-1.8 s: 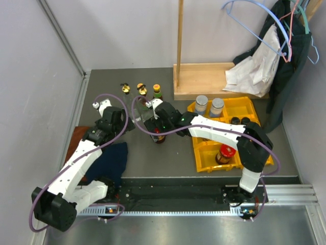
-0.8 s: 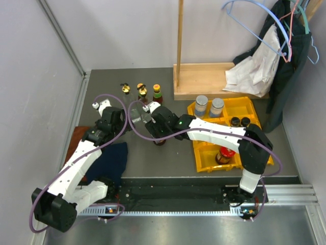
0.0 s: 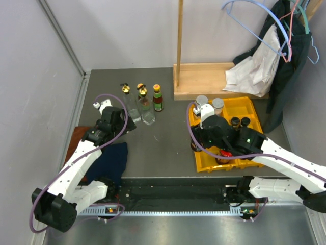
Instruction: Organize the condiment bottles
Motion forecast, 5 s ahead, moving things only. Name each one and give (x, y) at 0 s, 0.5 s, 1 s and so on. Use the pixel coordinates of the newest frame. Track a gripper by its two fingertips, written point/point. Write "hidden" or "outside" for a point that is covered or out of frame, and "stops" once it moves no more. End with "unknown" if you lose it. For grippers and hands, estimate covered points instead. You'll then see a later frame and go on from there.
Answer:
red-lidded jar: (199, 142) (209, 152) hidden hidden hidden (212, 154) stops
square glass bottle with gold spout: (131, 106) (131, 106) (131, 106) (131, 106) (131, 106) (131, 106) (131, 106) (131, 106) (131, 106) (131, 106) (130, 99)
robot's left gripper: (117, 132)/(133, 124) (119, 131)/(135, 123) (119, 131)/(135, 123) (120, 131)/(136, 123) (121, 130)/(137, 122) (123, 127)/(139, 119) (124, 124)/(140, 119) (122, 115)/(138, 110) (120, 106)/(134, 101) (121, 98)/(132, 95) (125, 93)/(125, 93)
robot's right gripper: (193, 140)/(205, 133) (201, 149)/(213, 143) (204, 151)/(216, 146) (204, 150)/(216, 146) (203, 147)/(220, 142) (206, 144)/(225, 140) (210, 142)/(230, 139) (208, 136)/(229, 134) (207, 133)/(227, 131) stops

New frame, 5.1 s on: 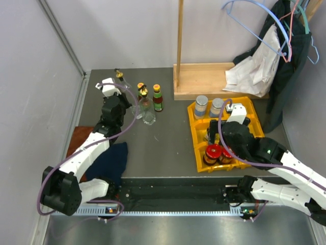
square glass bottle with gold spout: (130, 97) (130, 98) (130, 99) (130, 99) (130, 99) (129, 99) (126, 98) (122, 95) (119, 89) (123, 85) (136, 91)
robot's left gripper: (124, 93)/(124, 93) (121, 94)/(121, 94) (114, 98)/(124, 93) (113, 100)/(126, 90) (122, 100)/(135, 93) (126, 107)/(136, 102) (125, 107)/(134, 103) (118, 101)/(128, 97) (115, 99)/(126, 95) (117, 93)/(128, 91) (130, 100)/(139, 104)
robot's right gripper: (209, 132)/(230, 130) (211, 131)/(231, 130) (208, 132)/(229, 129) (209, 132)/(229, 129) (209, 131)/(230, 129) (210, 131)/(231, 129) (210, 131)/(231, 128) (210, 130)/(231, 128) (210, 130)/(231, 128) (202, 123)/(223, 120) (182, 103)/(200, 97)

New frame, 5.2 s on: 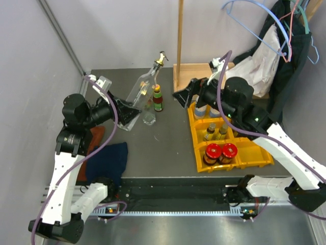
square glass bottle with gold spout: (141, 95) (142, 100) (142, 99) (142, 99) (142, 101) (143, 104) (153, 106) (170, 108) (207, 94) (243, 92) (246, 94)
robot's left gripper: (134, 103)/(141, 109) (136, 107)/(142, 114) (136, 107)/(142, 113) (136, 107)/(143, 113) (137, 109)/(144, 116) (141, 115)/(146, 122) (139, 109)/(148, 117) (137, 108)/(147, 115) (136, 107)/(146, 113) stops
robot's right gripper: (173, 93)/(190, 88) (158, 78)/(168, 73) (150, 74)/(157, 69) (147, 75)/(149, 73) (145, 76)/(147, 75) (143, 83)/(146, 81) (146, 93)/(149, 91) (163, 94)/(167, 92) (207, 75)/(213, 74) (254, 71)/(260, 72) (258, 78)/(263, 79)

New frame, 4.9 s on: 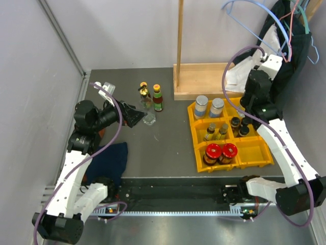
square glass bottle with gold spout: (247, 94) (239, 96) (238, 100) (238, 100) (238, 100) (238, 100) (238, 100) (238, 100) hidden (238, 100) (238, 100)
robot's left gripper: (136, 107)/(147, 112) (136, 107)/(147, 112) (136, 107)/(147, 111) (133, 106)/(145, 109) (130, 107)/(143, 108) (129, 110)/(144, 110) (136, 118)/(153, 120) (135, 117)/(153, 119) (127, 120)/(145, 118) (123, 131)/(140, 125) (123, 132)/(140, 126)
robot's right gripper: (259, 77)/(264, 79) (249, 77)/(254, 79) (243, 87)/(248, 88) (240, 86)/(251, 91) (237, 85)/(256, 92) (237, 87)/(258, 91) (235, 92)/(256, 94) (231, 93)/(252, 94) (180, 98)/(195, 89) (146, 100)/(155, 91) (137, 99)/(144, 92)

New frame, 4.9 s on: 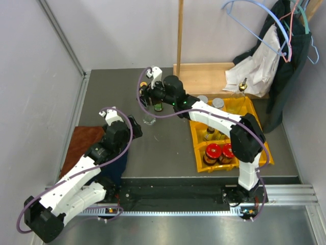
round glass bottle with gold spout: (147, 108) (146, 110) (152, 107) (175, 92) (219, 94) (259, 104) (267, 103) (258, 102) (256, 99) (253, 99) (250, 100)
robot's right gripper: (137, 99)/(144, 91) (139, 97)/(142, 94) (142, 100)/(145, 96) (170, 75)/(176, 71) (223, 72)/(230, 71) (274, 85)/(282, 86) (279, 84)/(286, 86) (269, 84)/(275, 86) (269, 82)/(274, 84) (260, 85)/(265, 87) (256, 88)/(261, 89)

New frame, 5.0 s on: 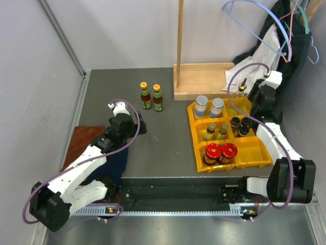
yellow-capped sauce bottle: (146, 96) (146, 96) (146, 96) (146, 96) (146, 96) (146, 96) (146, 96) (144, 98) (146, 110) (163, 124) (174, 141)
robot's left gripper: (128, 128)/(145, 124) (128, 128)/(144, 124) (127, 127)/(144, 123) (127, 127)/(144, 122) (132, 118)/(148, 115) (132, 98)/(146, 94) (138, 93)/(149, 91) (139, 90)/(146, 90) (139, 103)/(147, 104) (161, 119)/(168, 123) (175, 134)/(181, 140)
robot's right gripper: (256, 88)/(261, 89) (252, 87)/(261, 90) (250, 88)/(265, 93) (263, 77)/(284, 87) (237, 92)/(256, 95) (233, 99)/(251, 99) (234, 100)/(253, 101) (235, 100)/(254, 101) (232, 101)/(250, 102) (205, 114)/(220, 109) (186, 124)/(200, 115)

